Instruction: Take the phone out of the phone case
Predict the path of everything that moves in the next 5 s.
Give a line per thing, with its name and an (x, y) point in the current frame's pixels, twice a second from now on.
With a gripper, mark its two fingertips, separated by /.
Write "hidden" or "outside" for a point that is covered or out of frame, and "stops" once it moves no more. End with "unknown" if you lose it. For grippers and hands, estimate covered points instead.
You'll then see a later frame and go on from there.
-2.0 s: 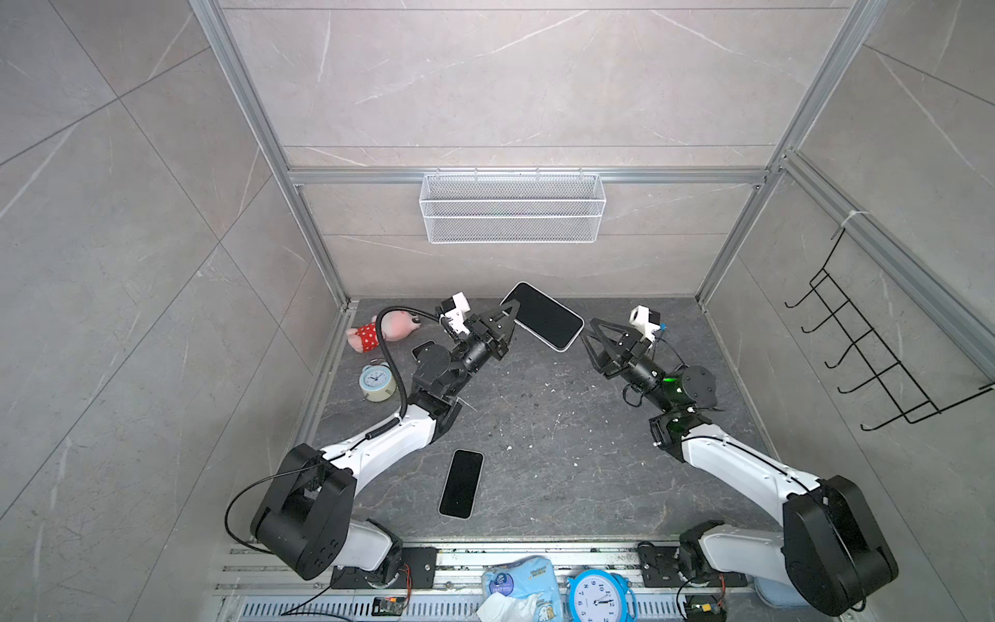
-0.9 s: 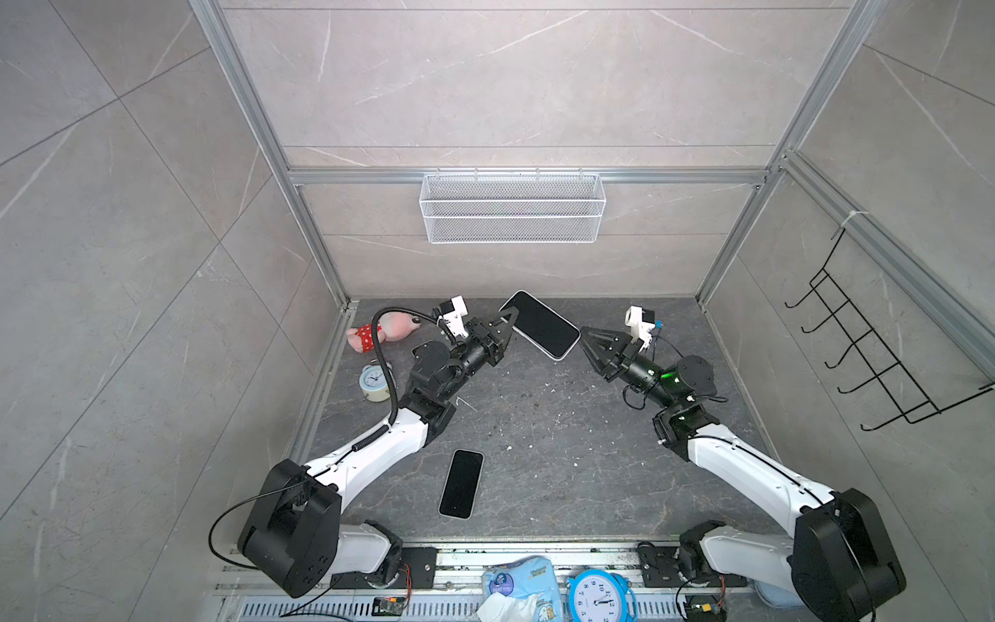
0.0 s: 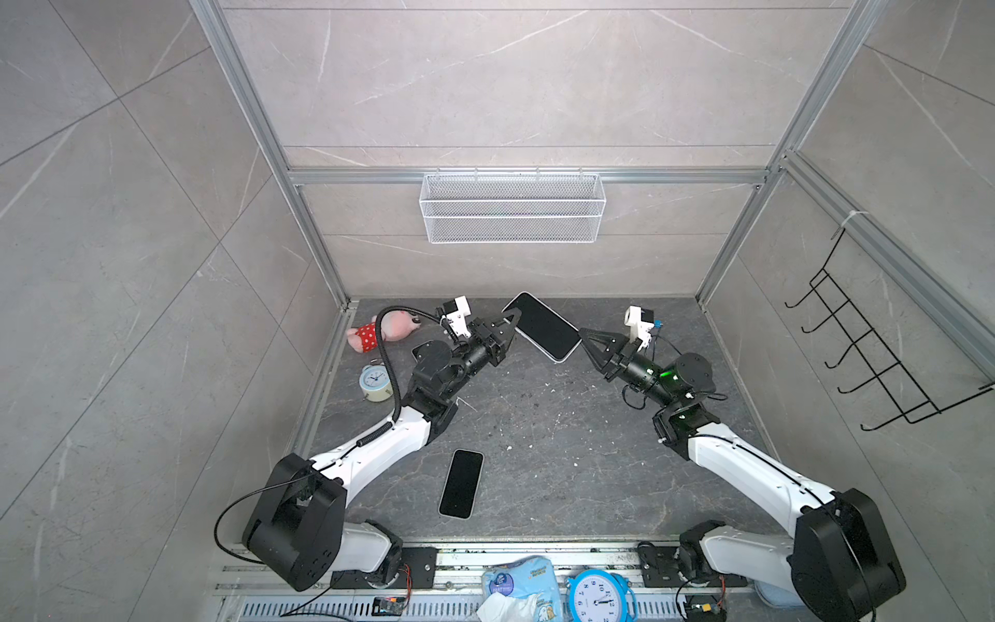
black smartphone: (543, 327) (543, 314) (544, 299) (561, 295) (551, 299) (540, 319) (539, 342) (544, 347) (549, 352) stops
light blue phone case: (543, 327) (543, 314) (544, 299) (561, 295) (551, 299) (540, 319) (539, 342) (544, 348) (549, 353) stops
robot's left gripper: (519, 313)/(519, 311) (521, 306)/(520, 303) (522, 295)/(521, 293) (537, 285)/(536, 283) (522, 286)/(521, 284) (516, 307)/(517, 304) (518, 332)/(519, 330) (524, 339)/(524, 336) stops
robot's right gripper: (579, 331)/(578, 333) (582, 313)/(580, 315) (585, 292)/(582, 295) (584, 280)/(582, 281) (623, 300)/(610, 313) (615, 336)/(614, 346) (592, 371)/(592, 378) (577, 382)/(577, 389) stops

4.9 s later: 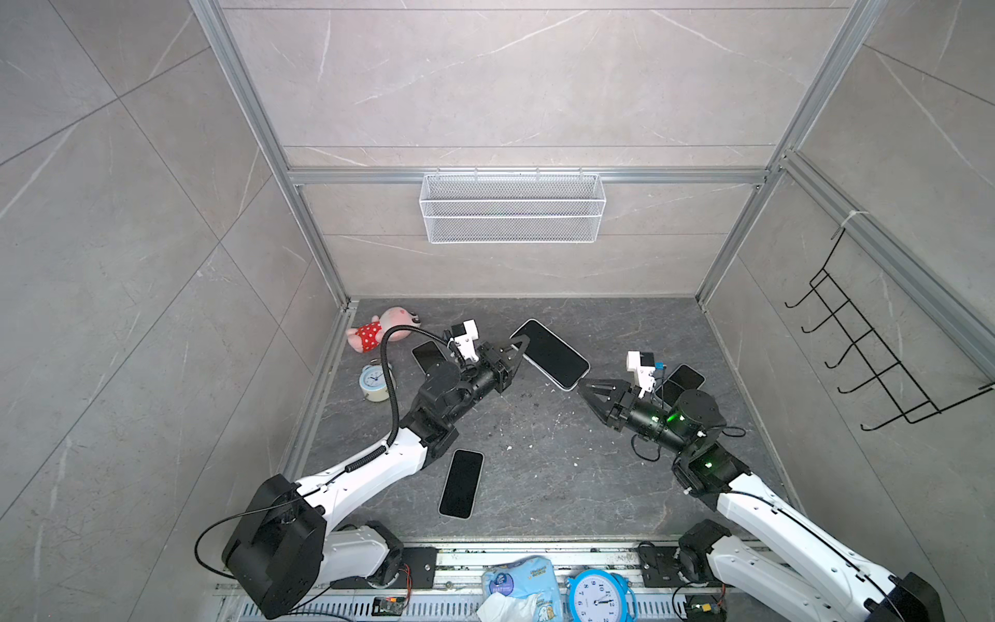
black smartphone: (550, 355) (550, 355) (550, 354) (550, 352) (557, 361) (558, 372) (562, 383) (572, 402) (576, 409) stops
light blue phone case: (550, 355) (550, 355) (550, 355) (549, 355) (555, 364) (557, 374) (562, 385) (572, 403) (576, 411) stops
robot's left gripper: (528, 341)/(528, 338) (529, 341)/(529, 338) (530, 340)/(530, 337) (530, 339)/(531, 336) (536, 350)/(537, 347) (535, 360)/(536, 357) (527, 382)/(535, 368) (512, 377)/(532, 370) (552, 411)/(577, 433) (573, 419)/(595, 446) (574, 416)/(595, 439)
robot's right gripper: (579, 381)/(578, 388) (579, 381)/(578, 388) (578, 382)/(577, 388) (573, 381)/(573, 387) (571, 381)/(571, 387) (573, 389)/(573, 390) (576, 397)/(576, 399) (585, 413)/(586, 415) (592, 423)/(594, 425) stops

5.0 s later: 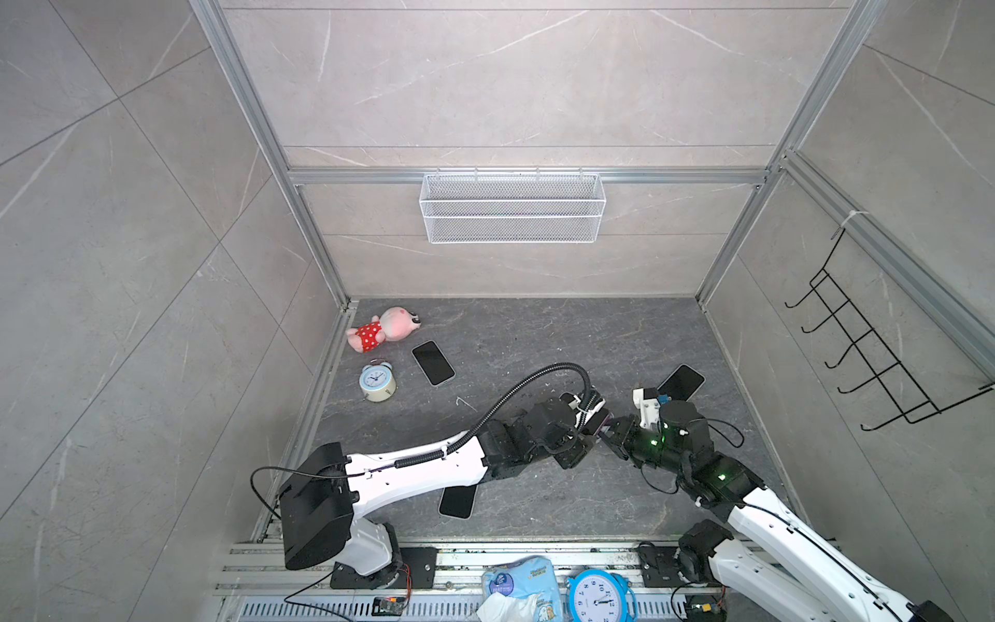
black smartphone: (578, 411) hidden hidden hidden hidden hidden (555, 435) (566, 442) stops
light blue phone case: (578, 412) (581, 414) (583, 417) (585, 420) (587, 426) (594, 435) (613, 420) (616, 428) (614, 428) stops
robot's left gripper: (574, 416)/(595, 439) (579, 413)/(594, 430) (587, 418)/(595, 427) (590, 425)/(593, 428) (577, 418)/(579, 422) (571, 410)/(574, 414) (558, 430)/(559, 434) (568, 445)/(568, 449) (577, 451)/(577, 454) (574, 458)/(572, 469) (573, 452)/(570, 476)
robot's right gripper: (592, 425)/(594, 428) (593, 425)/(595, 428) (594, 430)/(596, 432) (595, 433)/(596, 435) (590, 434)/(592, 437) (594, 443)/(596, 445) (620, 433)/(622, 436) (622, 439)/(623, 443) (620, 441)/(621, 445) (619, 444)/(619, 448) (616, 446)/(618, 458)

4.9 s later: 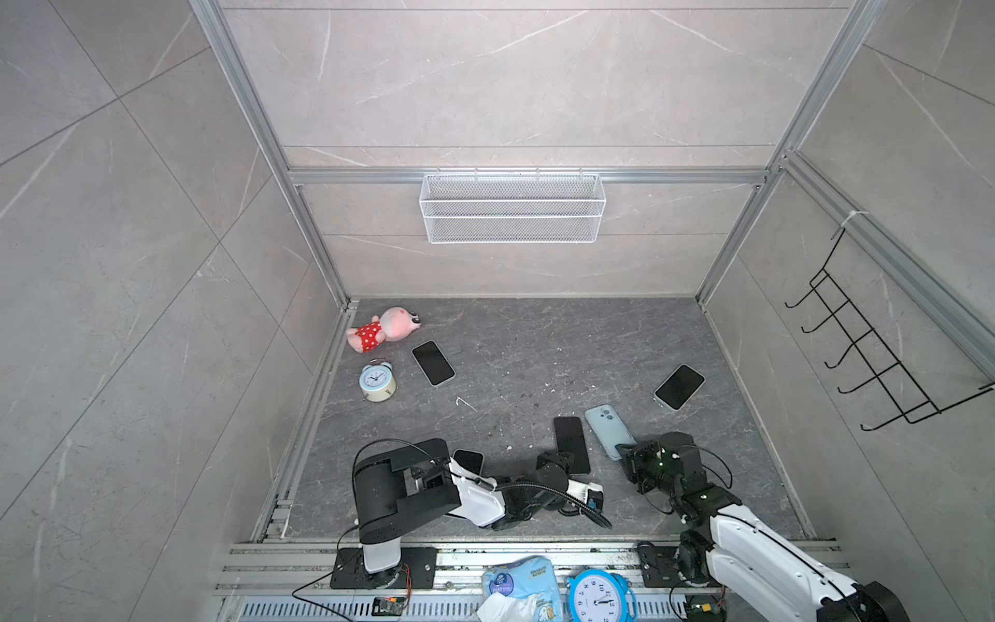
robot's left gripper: (573, 454)/(570, 475) (572, 445)/(570, 476) (558, 430)/(568, 464) (512, 409)/(549, 436) (464, 433)/(505, 446) (461, 433)/(502, 445) (467, 431)/(510, 447) (471, 395)/(514, 408) (472, 402)/(513, 417) stops
robot's right gripper: (617, 446)/(618, 455) (605, 446)/(611, 468) (611, 447)/(622, 470) (607, 440)/(626, 450) (602, 444)/(609, 446) (590, 452)/(597, 453) (610, 408)/(649, 422) (652, 367)/(686, 388) (652, 378)/(685, 397) (659, 381)/(691, 402) (664, 383)/(688, 399)

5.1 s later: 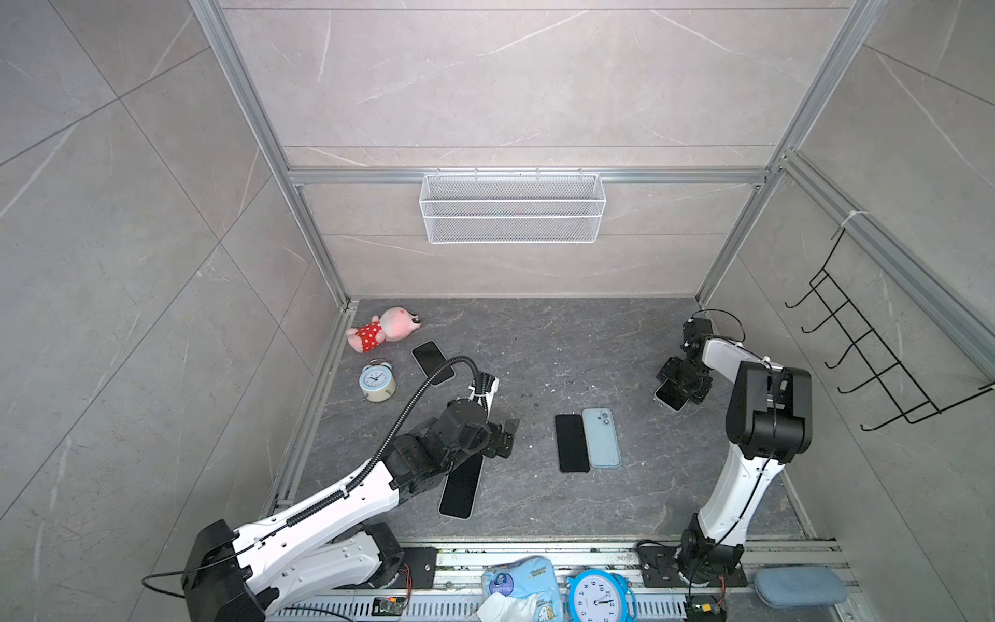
black smartphone in pale green case: (678, 389) (651, 389) (599, 381) (568, 390) (557, 395) (519, 378) (514, 369) (521, 364) (521, 363) (525, 365) (531, 361)
robot's left gripper: (477, 408)/(517, 422) (501, 408)/(539, 420) (517, 386)/(547, 381) (534, 380)/(551, 374) (546, 376)/(548, 375) (503, 368)/(505, 366) (494, 359)/(494, 356) (499, 360)/(498, 357) (499, 359)/(499, 357) (506, 361)/(506, 358) (519, 356)/(518, 353)
robot's right gripper: (663, 383)/(688, 399) (636, 382)/(662, 395) (585, 386)/(610, 388) (550, 401)/(572, 392) (545, 405)/(566, 395) (573, 375)/(595, 382) (559, 376)/(563, 389) (551, 376)/(550, 382) (548, 383)/(548, 385) (550, 388)/(552, 389) (555, 396)/(556, 395)

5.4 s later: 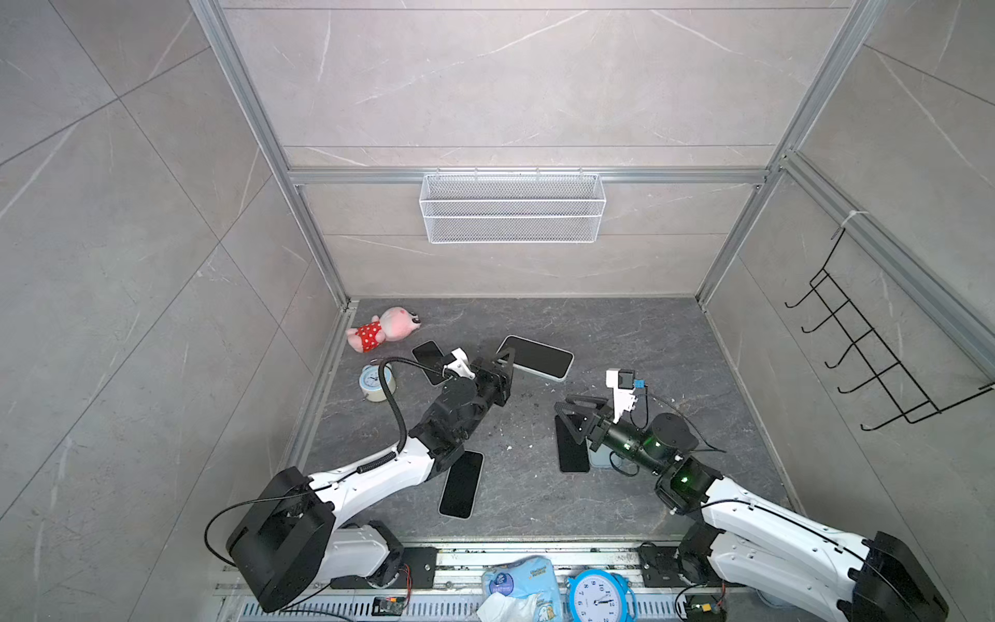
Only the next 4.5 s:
black smartphone in pale green case: (535, 358) (536, 361) (536, 360) (539, 360) (544, 358) (547, 363) (550, 367) (542, 347) (537, 336) (542, 345)
robot's left gripper: (514, 353)/(514, 350) (515, 355)/(515, 352) (515, 353)/(515, 350) (516, 354)/(516, 351) (522, 350)/(523, 346) (525, 352)/(525, 349) (529, 357)/(530, 353) (527, 334)/(527, 331) (520, 323)/(520, 320) (527, 329)/(527, 326)
robot's right gripper: (555, 405)/(566, 397) (549, 392)/(553, 391) (555, 379)/(556, 381) (552, 381)/(552, 382) (555, 386)/(556, 385) (555, 390)/(556, 389) (560, 400)/(562, 397) (565, 410)/(570, 404) (600, 371)/(607, 373) (583, 365)/(583, 373)

